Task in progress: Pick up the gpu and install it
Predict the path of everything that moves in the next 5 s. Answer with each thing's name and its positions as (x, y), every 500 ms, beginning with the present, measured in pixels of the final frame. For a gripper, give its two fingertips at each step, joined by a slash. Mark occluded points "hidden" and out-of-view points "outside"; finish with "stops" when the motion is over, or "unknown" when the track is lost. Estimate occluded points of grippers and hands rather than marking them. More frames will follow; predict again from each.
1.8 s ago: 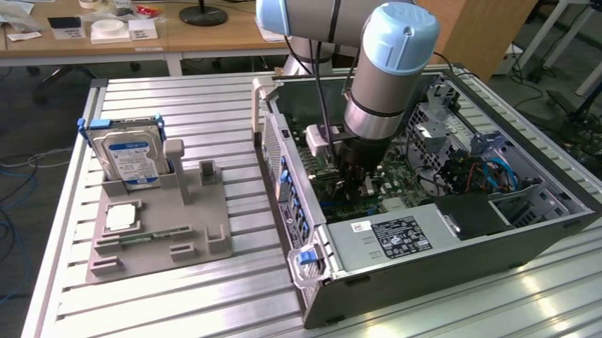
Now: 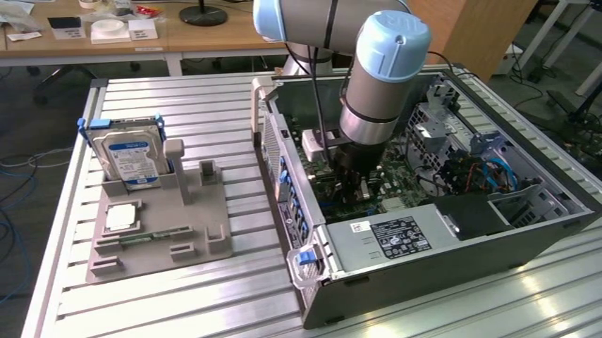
gripper: (338, 197)/(342, 205) (338, 197)/(342, 205) (338, 197)/(342, 205) (339, 192)/(344, 203) (341, 184)/(346, 195) (345, 173)/(350, 184) (346, 172)/(350, 179) stops

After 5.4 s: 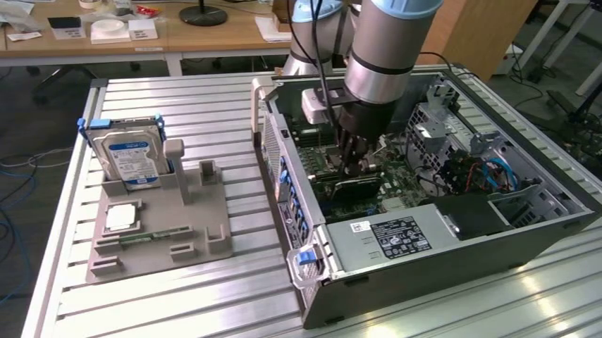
gripper: (344, 176)/(344, 176) (335, 177)/(335, 178) (332, 176)/(332, 177) (334, 172)/(334, 172) (331, 173)/(332, 174) (328, 175)/(328, 175) (322, 177)/(322, 177) (319, 182)/(320, 182) (317, 186)/(317, 186) (314, 189)/(315, 189) (312, 187)/(312, 187)

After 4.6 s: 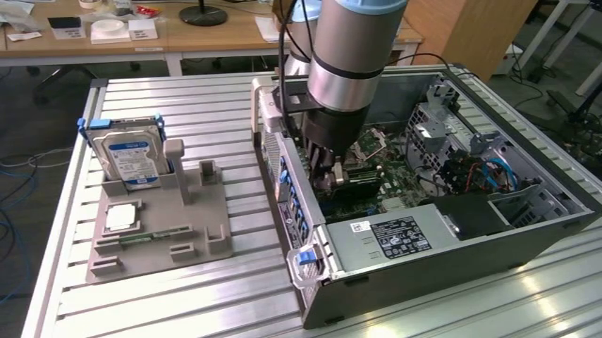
gripper: (314, 189)/(314, 189) (312, 187)/(312, 187) (309, 187)/(309, 187) (308, 187)/(309, 188) (314, 187)/(314, 187) (318, 185)/(318, 186) (320, 182)/(320, 182) stops

